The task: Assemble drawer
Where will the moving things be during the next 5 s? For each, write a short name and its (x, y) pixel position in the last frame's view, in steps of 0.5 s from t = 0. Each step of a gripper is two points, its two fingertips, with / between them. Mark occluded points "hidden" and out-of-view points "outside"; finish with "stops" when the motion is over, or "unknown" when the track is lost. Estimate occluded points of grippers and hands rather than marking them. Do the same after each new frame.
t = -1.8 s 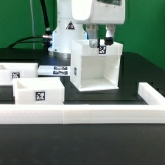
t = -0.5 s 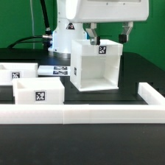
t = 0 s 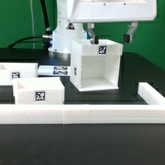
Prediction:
white drawer housing: (95, 65) (95, 65) (95, 65) (95, 65) (96, 64) (97, 64) (97, 65) (102, 71) (107, 77) stops
gripper: (98, 43)/(124, 42) (102, 36)/(126, 36) (101, 39)/(125, 38) (104, 45)/(127, 44) (114, 46)/(117, 45) (115, 45)/(116, 45) (114, 46)/(115, 46) (120, 50)/(122, 50) (127, 54)/(129, 54) (129, 56)/(131, 55) (132, 54)/(134, 54)

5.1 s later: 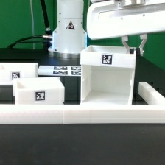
white drawer housing: (108, 77) (110, 76) (115, 74) (123, 75) (131, 78) (131, 79) stops
gripper: (134, 55)/(136, 55) (133, 53)/(135, 53) (134, 51)/(136, 50) (138, 51)/(139, 51) (145, 56)/(146, 56) (143, 59)/(150, 57) (136, 54)/(156, 48) (118, 38)/(145, 29) (103, 42)/(135, 36) (89, 43)/(120, 39) (57, 49)/(86, 46)

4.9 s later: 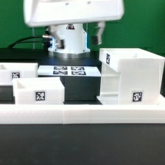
small white drawer with knob: (39, 92) (39, 92) (39, 92) (39, 92) (39, 92) (38, 92) (37, 91) (40, 86) (47, 83) (55, 86) (61, 87)
gripper: (66, 47)/(95, 43) (44, 57)/(73, 54) (43, 68)/(72, 65) (42, 85)/(69, 83) (42, 93)/(69, 92) (50, 92)/(62, 92) (55, 92)/(56, 92) (57, 86)/(59, 86) (58, 83)/(60, 83) (64, 83)/(65, 83) (61, 84)/(61, 83)

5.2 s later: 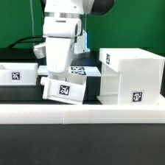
small white drawer with knob: (64, 88) (63, 88) (68, 90) (72, 92) (76, 94) (78, 94) (82, 94) (79, 96) (84, 96) (86, 96) (88, 97)
gripper: (62, 84)/(62, 84) (61, 84)/(61, 84) (55, 86)/(55, 85) (57, 88)/(57, 87) (68, 89)/(68, 88) (67, 90)/(67, 89) (71, 90)/(71, 89) (66, 91)/(66, 91) (73, 93)/(73, 92) (78, 94)/(77, 93) (79, 94)/(79, 93)

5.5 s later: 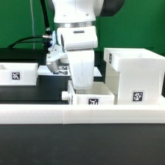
small white drawer with knob: (90, 97) (90, 96) (91, 96) (91, 95) (91, 94) (92, 94) (94, 94) (95, 95) (97, 95) (99, 96) (100, 96)
gripper: (79, 94)/(79, 94) (81, 93)/(80, 93) (81, 93)/(81, 93) (80, 93)/(79, 92) (80, 90)/(80, 89) (80, 90)/(80, 89) (84, 91)/(84, 90) (84, 91)/(84, 90) (89, 92)/(89, 91) (89, 92)/(89, 92) (88, 93)/(88, 93)

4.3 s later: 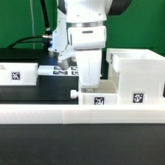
small white drawer with knob: (98, 96) (99, 96) (100, 96) (101, 96) (101, 97) (101, 97) (101, 97) (101, 97) (101, 97) (108, 97) (114, 97)
gripper: (89, 92)/(89, 92) (87, 93)/(87, 93) (91, 93)/(91, 93) (90, 93)/(90, 93) (94, 91)/(92, 85) (86, 79)/(84, 72) (76, 80)/(74, 72) (57, 97)/(55, 87) (76, 100)/(72, 90) (79, 101)/(76, 91) (93, 101)/(87, 92)

